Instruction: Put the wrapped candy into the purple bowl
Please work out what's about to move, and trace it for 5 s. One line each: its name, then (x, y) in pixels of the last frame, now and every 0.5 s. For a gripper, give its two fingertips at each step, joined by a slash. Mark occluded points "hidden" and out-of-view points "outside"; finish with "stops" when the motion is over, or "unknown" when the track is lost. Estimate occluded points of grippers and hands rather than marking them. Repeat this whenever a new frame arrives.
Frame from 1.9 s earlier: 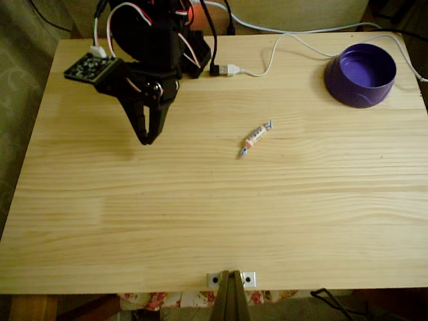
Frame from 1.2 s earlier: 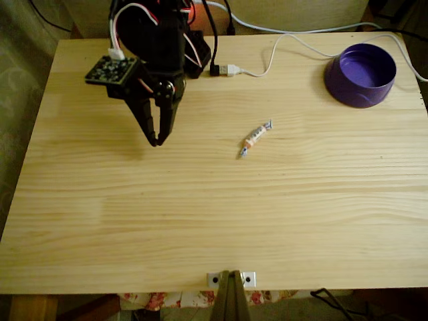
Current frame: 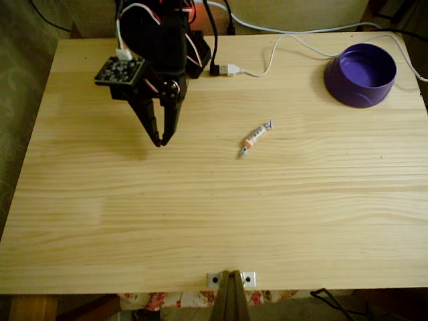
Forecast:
gripper: (163, 147)/(165, 147) (158, 151)/(161, 151) (166, 153)/(168, 153) (192, 152)/(194, 150) (231, 137)/(231, 136) (235, 136)/(235, 134) (247, 126)/(246, 124) (250, 125)/(242, 113) (258, 143)/(246, 127) (259, 145)/(247, 129) (260, 148)/(248, 132)

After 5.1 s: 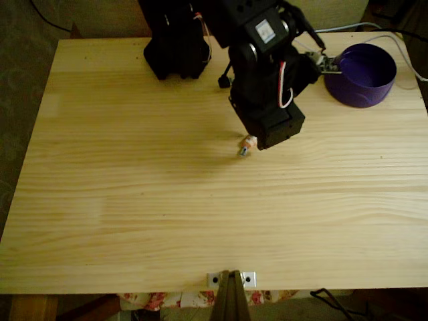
wrapped candy: (256, 137) (257, 137) (261, 141) (267, 146) (333, 103) (369, 76) (384, 58) (389, 44) (360, 66) (355, 68) hidden
gripper: (260, 148)/(249, 132) (259, 147)/(248, 130) (255, 143)/(251, 136) (266, 153)/(265, 145) (321, 132)/(324, 123) (389, 61)/(388, 52) (387, 65)/(383, 57) (393, 48)/(388, 40) (392, 48)/(386, 37) (393, 49)/(392, 47) (345, 112)/(347, 110)

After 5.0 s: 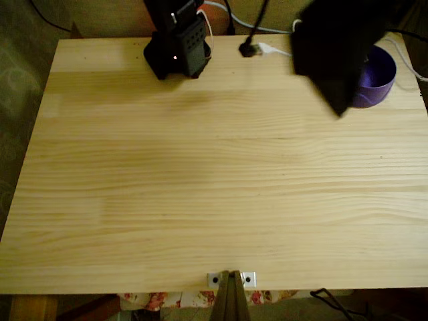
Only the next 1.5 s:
gripper: (345, 112)/(347, 110) (174, 148)/(175, 148) (149, 147)/(150, 147) (152, 148)/(153, 148)

